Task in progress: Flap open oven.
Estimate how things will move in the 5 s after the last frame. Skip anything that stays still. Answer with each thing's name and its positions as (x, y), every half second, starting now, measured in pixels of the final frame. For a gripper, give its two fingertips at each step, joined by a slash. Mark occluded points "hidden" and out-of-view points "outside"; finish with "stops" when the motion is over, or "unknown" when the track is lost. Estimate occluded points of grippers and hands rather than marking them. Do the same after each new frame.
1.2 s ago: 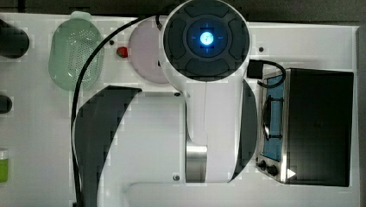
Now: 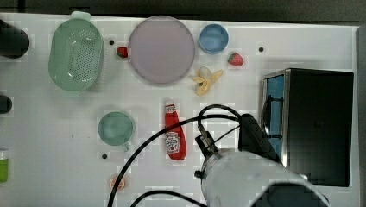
blue oven door with black handle: (273, 118) (273, 118) (273, 118) (273, 118) (273, 118) (273, 118) (268, 117) (256, 117) (244, 116) (242, 116) hidden
gripper: (218, 167)/(210, 154) (242, 142)/(233, 134) (283, 125)/(272, 122) (292, 132)/(282, 131) (285, 126)/(275, 125) (286, 123)/(276, 123) (271, 120)/(262, 120) (237, 114)/(229, 116) (223, 123)/(216, 124) (222, 120)/(215, 121) (202, 103)/(194, 98)

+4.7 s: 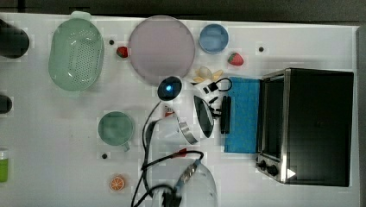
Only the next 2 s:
gripper: (215, 116)/(207, 114) (199, 90)/(189, 83) (219, 102)/(206, 90) (210, 110)/(201, 98) (202, 106)/(195, 96)

